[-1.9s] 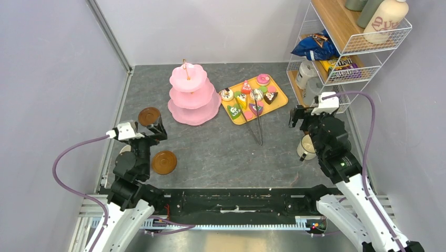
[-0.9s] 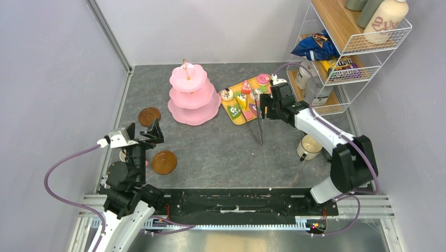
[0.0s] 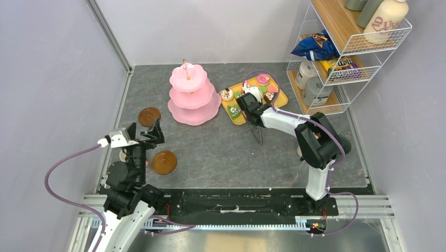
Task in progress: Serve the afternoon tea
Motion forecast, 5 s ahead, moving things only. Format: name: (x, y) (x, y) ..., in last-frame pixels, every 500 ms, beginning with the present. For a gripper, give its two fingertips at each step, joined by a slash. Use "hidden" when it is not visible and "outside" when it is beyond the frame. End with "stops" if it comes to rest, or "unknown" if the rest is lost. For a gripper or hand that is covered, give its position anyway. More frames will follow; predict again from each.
metal tongs: (253, 119) (254, 119) (251, 112) (245, 119) (239, 123) (236, 123) (234, 125) (232, 125) stops
robot's left gripper: (136, 122)/(157, 118) (136, 121)/(158, 118) (146, 116)/(168, 114) (189, 115)/(205, 114) (218, 120)/(230, 117) (225, 119)/(232, 117) (226, 120)/(228, 119) (223, 121)/(225, 120) stops
robot's right gripper: (256, 118)/(261, 117) (260, 118)/(260, 118) (261, 108)/(261, 108) (252, 118)/(252, 118) (245, 123)/(245, 123) (243, 124)/(243, 124) (240, 126)/(242, 125) (230, 128)/(247, 124) (224, 140)/(240, 133) (224, 142)/(236, 134) (226, 141)/(235, 136)

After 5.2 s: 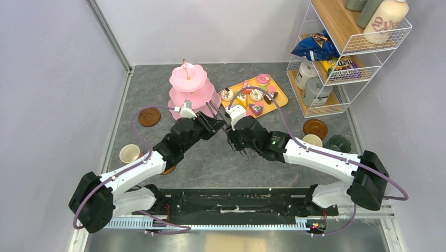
metal tongs: (228, 126) (229, 126) (229, 126) (227, 129) (226, 130) (224, 131) (224, 133) (224, 134) (230, 132) (242, 126) (249, 123)
robot's left gripper: (223, 123)/(225, 121) (219, 127)/(227, 120) (219, 127)/(228, 120) (223, 124)/(230, 118) (225, 122)/(227, 120) (223, 124)/(225, 121) (222, 126)/(223, 123) (221, 127)/(223, 123) (206, 127)/(214, 116) (166, 102)/(185, 95) (154, 106)/(177, 104)
robot's right gripper: (228, 141)/(233, 137) (229, 139)/(233, 137) (229, 138)/(232, 136) (227, 141)/(230, 139) (225, 142)/(228, 140) (222, 141)/(227, 138) (222, 141)/(227, 138) (223, 141)/(226, 139) (228, 140)/(231, 139) (241, 132)/(245, 130) (250, 129)/(259, 126)

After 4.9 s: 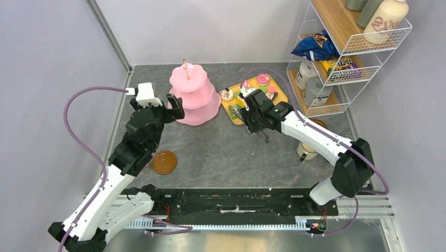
metal tongs: (249, 123) (249, 121) (249, 119) (248, 118) (247, 117) (245, 116) (221, 123) (217, 122) (220, 119) (219, 115) (218, 113)
green cake slice: (234, 111) (234, 111) (234, 111) (234, 111) (234, 110) (230, 104) (205, 110) (202, 110) (208, 107) hidden hidden
robot's left gripper: (157, 101)/(180, 98) (146, 109)/(170, 105) stops
robot's right gripper: (247, 130)/(255, 127) (251, 125)/(261, 122) (246, 125)/(257, 121) (245, 126)/(255, 122) (246, 127)/(253, 124) (243, 124)/(249, 121) (221, 129)/(226, 125) (215, 127)/(220, 123) (219, 122)/(224, 119) (216, 118)/(222, 114) (213, 117)/(219, 114)

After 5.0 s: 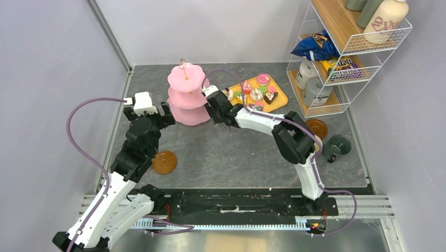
metal tongs: (218, 113) (217, 112) (217, 112) (227, 114) (241, 114) (254, 114) (258, 114) (255, 114) (253, 113) (253, 113) (253, 109)
robot's right gripper: (214, 117)/(219, 114) (211, 116)/(218, 112) (210, 116)/(218, 111) (218, 120)/(227, 114) (236, 122)/(245, 118) (260, 119)/(269, 116) (254, 121)/(263, 118) (250, 120)/(259, 117) (250, 120)/(258, 118) (249, 119)/(256, 117) (251, 116)/(257, 114)

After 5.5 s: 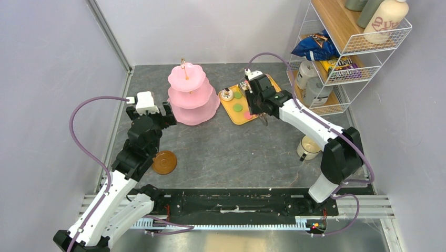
metal tongs: (254, 105) (233, 112) (226, 114) (226, 114) (225, 114) (226, 113) (230, 112) (249, 114) (266, 115) (267, 117) (266, 119)
yellow cake slice: (245, 88) (220, 99) (213, 102) stops
robot's right gripper: (251, 110)/(257, 108) (229, 120)/(234, 117) (223, 120)/(228, 117) (222, 118)/(227, 115) (222, 119)/(227, 116) (220, 120)/(229, 115) (224, 116)/(233, 111) (244, 120)/(254, 115) (265, 120)/(276, 116) (265, 123)/(276, 120) (263, 126)/(273, 123)

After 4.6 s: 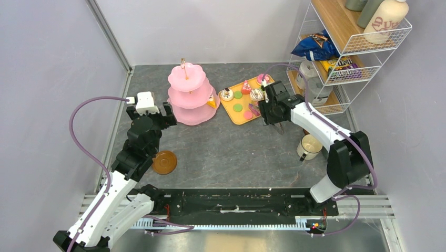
metal tongs: (267, 118) (266, 119) (267, 118) (243, 121) (215, 124) (203, 122) (200, 119) (199, 116) (199, 117) (204, 121) (215, 128)
purple cake slice: (256, 109) (256, 109) (255, 108) (227, 109) (196, 114) (187, 112) (188, 111) hidden hidden hidden hidden
robot's right gripper: (265, 123)/(276, 120) (263, 126)/(273, 123) (265, 124)/(272, 122) (239, 125)/(245, 121) (213, 132)/(218, 128) (199, 127)/(204, 123) (195, 121)/(200, 117) (196, 121)/(202, 117) (195, 123)/(203, 118) (199, 127)/(207, 121) (212, 135)/(220, 129)

